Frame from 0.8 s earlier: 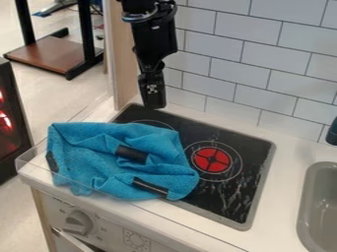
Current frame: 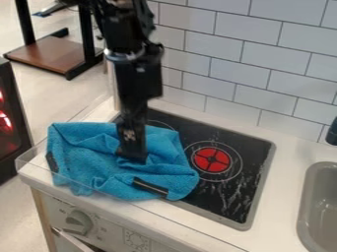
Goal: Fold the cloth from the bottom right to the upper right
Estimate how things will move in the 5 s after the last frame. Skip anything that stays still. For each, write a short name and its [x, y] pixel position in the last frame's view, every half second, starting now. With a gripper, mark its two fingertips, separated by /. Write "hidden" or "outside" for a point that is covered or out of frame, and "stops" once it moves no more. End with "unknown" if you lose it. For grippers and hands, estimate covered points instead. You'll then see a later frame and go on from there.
blue cloth: [119, 159] [119, 159] [119, 159] [119, 159] [119, 159] [120, 160] [121, 160] [118, 155] [117, 148] [115, 143] [112, 142]
black robot gripper: [134, 158]/[133, 138] [146, 185]/[148, 162] [150, 205]/[153, 179] [153, 212]/[155, 186] [157, 209]/[157, 191] [159, 204]/[158, 195] [160, 198]/[159, 193] [161, 160]/[159, 156] [163, 124]/[159, 120] [159, 117]/[154, 113] [148, 119]/[145, 115]

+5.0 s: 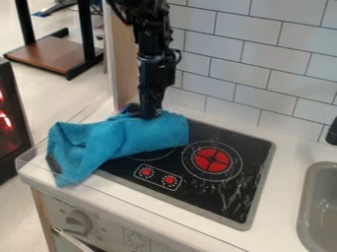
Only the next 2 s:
blue cloth: [112, 142] [106, 144] [107, 149] [108, 151] [108, 152]
black robot gripper: [148, 119]/[145, 115] [139, 126]/[134, 121] [139, 134]/[131, 124] [140, 134]/[127, 118] [140, 123]/[124, 104]

